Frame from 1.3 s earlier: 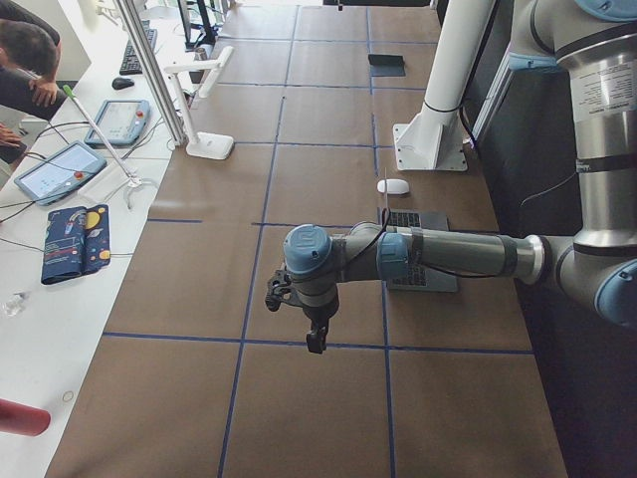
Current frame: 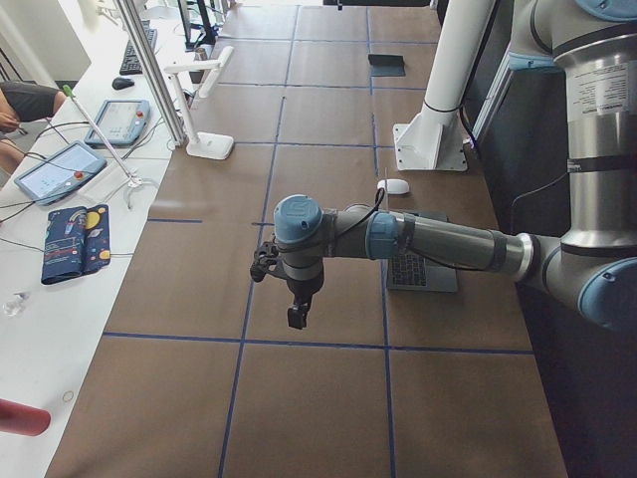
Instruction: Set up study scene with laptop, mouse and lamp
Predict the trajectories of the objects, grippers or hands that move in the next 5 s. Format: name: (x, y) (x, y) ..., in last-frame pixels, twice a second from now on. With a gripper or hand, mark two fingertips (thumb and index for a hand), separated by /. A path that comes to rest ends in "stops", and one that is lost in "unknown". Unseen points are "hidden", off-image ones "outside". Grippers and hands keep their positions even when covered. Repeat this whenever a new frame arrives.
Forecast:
grey laptop: (419, 248) (419, 248) (419, 248) (419, 248) (419, 248) (419, 248) (419, 248) (419, 247) (418, 246) (417, 244) (394, 239)
hand on the left: (17, 119)/(18, 126) (25, 114)/(27, 121) (33, 108)/(35, 115) (41, 103)/(44, 110) (39, 102)/(42, 109) (36, 102)/(40, 108) (34, 99)/(37, 105) (35, 94)/(39, 100) (46, 97)/(51, 102) (58, 101)/(63, 105) (55, 94)/(61, 98)
hand on the right: outside outside outside (26, 95)/(33, 103) (31, 85)/(38, 93) (36, 75)/(43, 84) (41, 66)/(48, 75) (46, 64)/(54, 74) (54, 73)/(59, 83) (62, 83)/(65, 92) (61, 82)/(64, 91)
robot's left gripper: (302, 322)/(314, 289) (295, 281)/(311, 250) (313, 224)/(334, 201) (341, 194)/(367, 178) (350, 195)/(381, 187) (361, 204)/(391, 197) (368, 209)/(398, 202) (369, 216)/(397, 209) (376, 209)/(379, 208) (378, 203)/(379, 203) (363, 193)/(365, 193)

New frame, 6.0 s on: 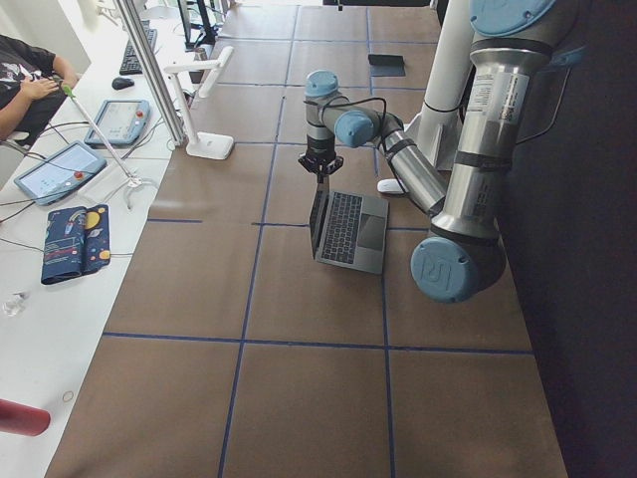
grey laptop: (347, 228) (328, 204) (310, 181) (291, 157) (285, 155) (280, 153) stops
robot's left gripper: (320, 182)/(322, 182) (302, 157)/(303, 157) (284, 132)/(286, 132) (264, 110)/(266, 111) (256, 110)/(258, 110) (250, 109)/(255, 110) (244, 103)/(253, 104) (244, 109)/(259, 111) (250, 145)/(269, 147) (247, 183)/(277, 179) (261, 248)/(286, 230)

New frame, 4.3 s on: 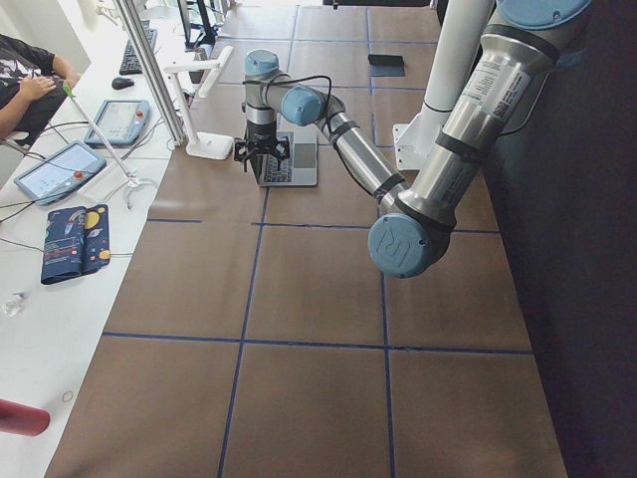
black mouse pad: (386, 65) (386, 65) (386, 65) (386, 65) (386, 65) (386, 65) (386, 64) (386, 64) (383, 65) (372, 69) (362, 73)
robot's left gripper: (251, 172)/(275, 171) (252, 224)/(280, 210) (281, 283)/(299, 257) (293, 293)/(307, 264) (292, 289)/(307, 260) stops
robot's right gripper: (336, 11)/(333, 2) (334, 9)/(331, 2) (337, 15)/(336, 8) (353, 32)/(353, 26) (364, 51)/(364, 45) (373, 55)/(373, 48) (376, 60)/(375, 53) (376, 62)/(376, 59) (377, 59)/(377, 59) (369, 59)/(369, 59) (354, 65)/(354, 65)

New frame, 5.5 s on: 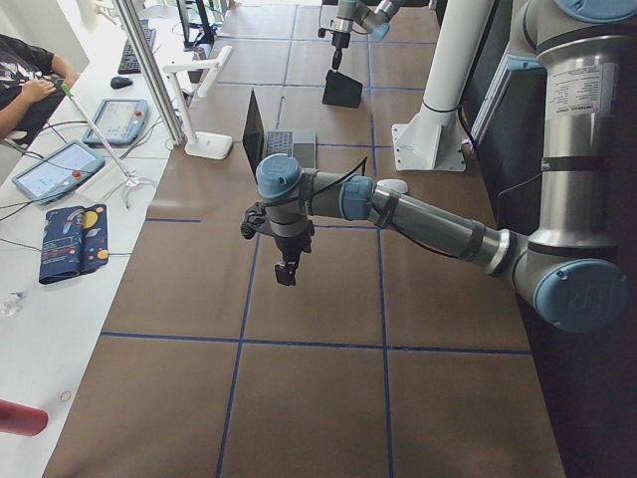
black mouse pad: (342, 90) (327, 95) (312, 100) (297, 105) stops
robot's left gripper: (294, 283)/(308, 254) (294, 283)/(308, 254) (294, 280)/(308, 250) (294, 278)/(308, 248) (293, 271)/(307, 242) (292, 258)/(305, 230) (296, 240)/(309, 215) (310, 226)/(319, 203) (343, 207)/(347, 187) (378, 199)/(379, 180) (390, 187)/(389, 168)
robot's right gripper: (335, 80)/(335, 80) (315, 92)/(315, 92) (295, 96)/(295, 96) (290, 95)/(290, 95) (289, 97)/(292, 91) (295, 86)/(296, 78) (309, 63)/(307, 52) (321, 31)/(316, 22) (336, 8)/outside (341, 5)/outside (342, 5)/outside

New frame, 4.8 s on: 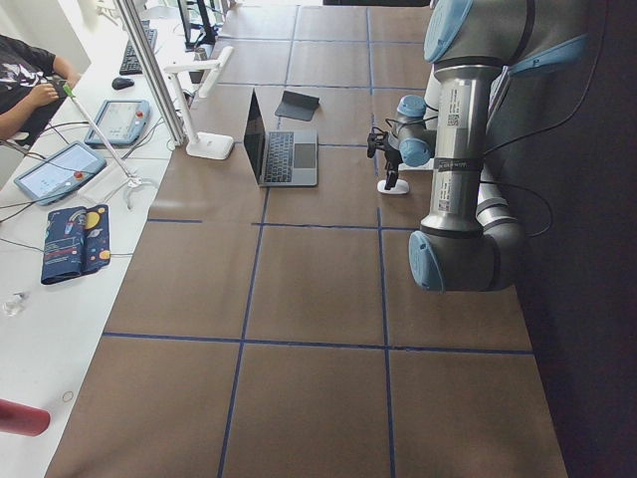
white computer mouse: (393, 186) (393, 186) (393, 186) (393, 185) (393, 184) (382, 166) (364, 145) (343, 129) (326, 116) (311, 107) (297, 98)
robot's left gripper: (388, 188)/(388, 170) (393, 189)/(392, 171) (394, 195)/(392, 177) (393, 196)/(392, 184) (393, 192)/(392, 180) (385, 176)/(384, 165) (367, 152)/(366, 141) (344, 139)/(343, 128) (322, 118)/(322, 108) (307, 103)/(306, 94) (297, 104)/(296, 95)

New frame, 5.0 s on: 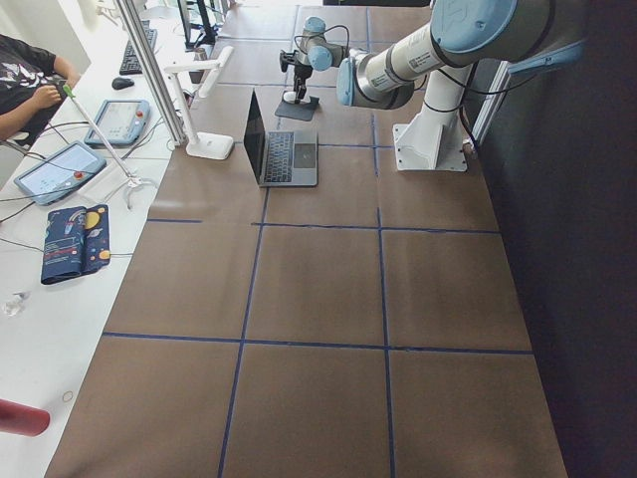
robot's left gripper: (297, 104)/(296, 95) (304, 100)/(301, 87) (309, 91)/(307, 78) (309, 112)/(311, 97) (303, 142)/(316, 129) (292, 174)/(311, 160) (293, 238)/(308, 215) (305, 303)/(313, 272) (312, 346)/(320, 311) (324, 358)/(330, 322) (332, 364)/(337, 327)

